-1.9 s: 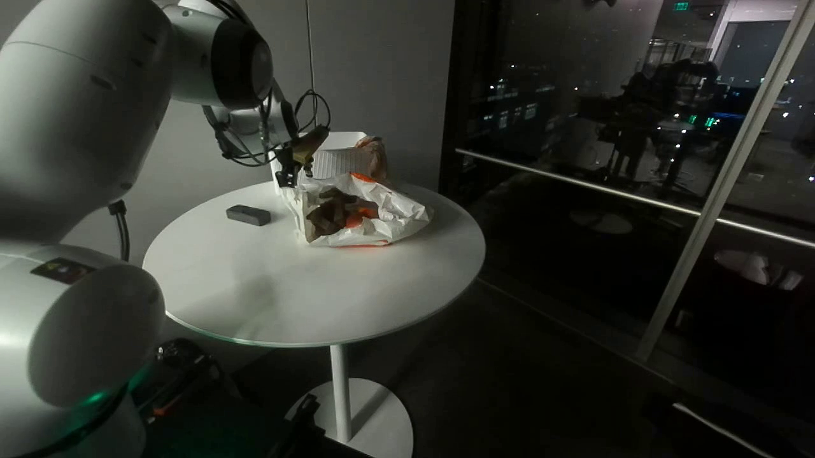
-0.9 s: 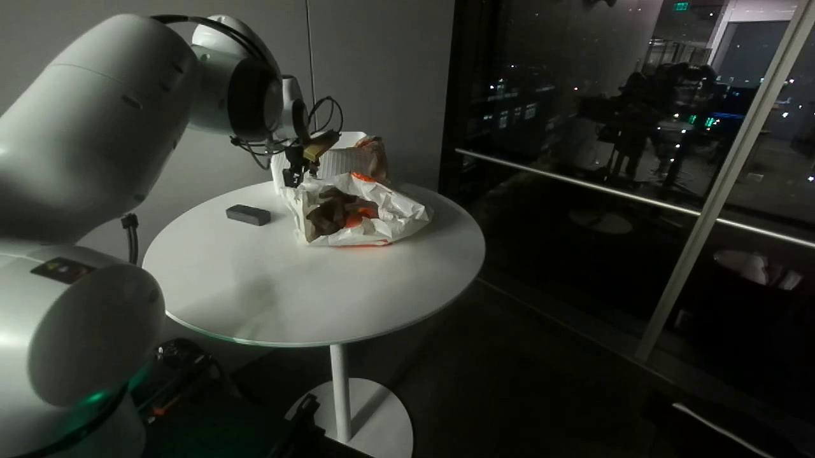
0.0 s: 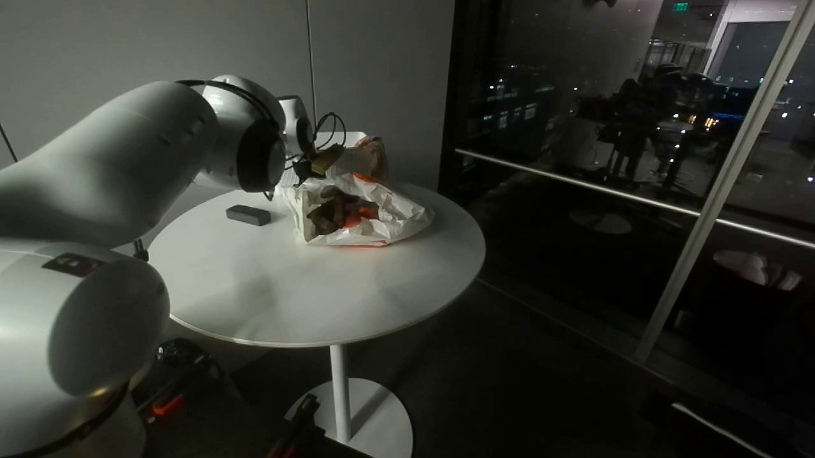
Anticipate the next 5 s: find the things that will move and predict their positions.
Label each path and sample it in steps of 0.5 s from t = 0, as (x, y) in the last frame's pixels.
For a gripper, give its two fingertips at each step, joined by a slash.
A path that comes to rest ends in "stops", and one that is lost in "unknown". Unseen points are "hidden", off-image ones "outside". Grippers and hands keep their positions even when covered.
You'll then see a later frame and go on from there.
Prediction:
gripper: (322, 194)/(310, 208) (324, 195)/(318, 202) (324, 193)/(313, 208) (324, 193)/(319, 203) (330, 196)/(329, 197) (336, 190)/(333, 195) (329, 190)/(327, 196) (327, 196)/(326, 197) (329, 199)/(327, 202) (327, 174)/(322, 187) (324, 191)/(322, 196)

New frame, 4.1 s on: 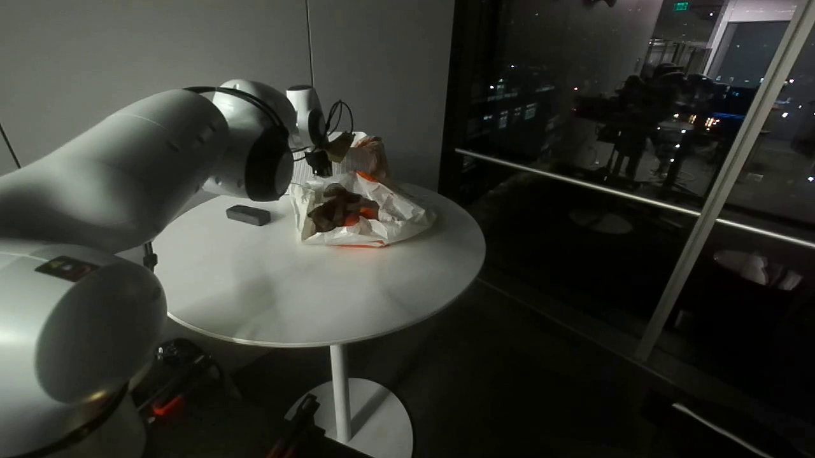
gripper: (330, 191)/(327, 196) (326, 177)/(321, 190) (324, 192)/(323, 194) (326, 194)/(326, 196) (331, 200)/(330, 202) (322, 186)/(316, 193) (290, 190)/(275, 198) (281, 196)/(264, 203) (279, 208)/(261, 214) (274, 209)/(256, 214) (262, 212)/(243, 215)

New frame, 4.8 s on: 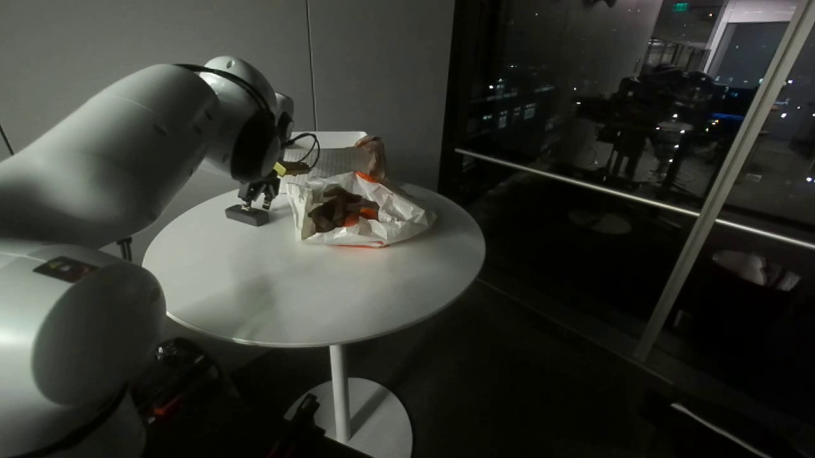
dark grey rectangular block: (247, 215) (257, 208) (267, 201) (279, 192) (300, 174) (327, 166) (351, 182) (337, 207) (349, 205) stops
gripper: (267, 210)/(248, 214) (261, 221)/(242, 224) (265, 222)/(252, 227) (292, 195)/(280, 203) (308, 162)/(295, 173) (346, 163)/(329, 175) (366, 182)/(350, 197) (352, 209)/(337, 223) (364, 204)/(351, 219) (366, 203)/(347, 225) (356, 188)/(337, 211)

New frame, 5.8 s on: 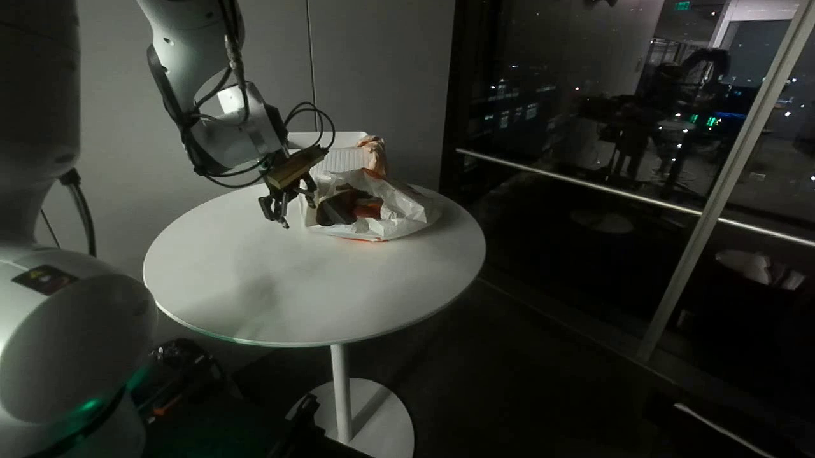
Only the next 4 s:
white and orange plastic bag: (367, 206) (367, 206) (367, 206) (367, 206) (366, 207) (355, 208) (329, 203) (315, 210) (310, 224)
brown plush toy: (341, 206) (341, 206) (341, 206) (342, 206) (340, 205) (330, 205) (316, 195) (307, 200) (291, 219)
gripper: (312, 207)/(288, 226) (321, 221)/(298, 240) (337, 227)/(317, 244) (335, 230)/(328, 236) (326, 233)/(324, 234) (296, 212)/(295, 214) (284, 178)/(283, 179) (277, 160)/(275, 162) (272, 199)/(263, 208)

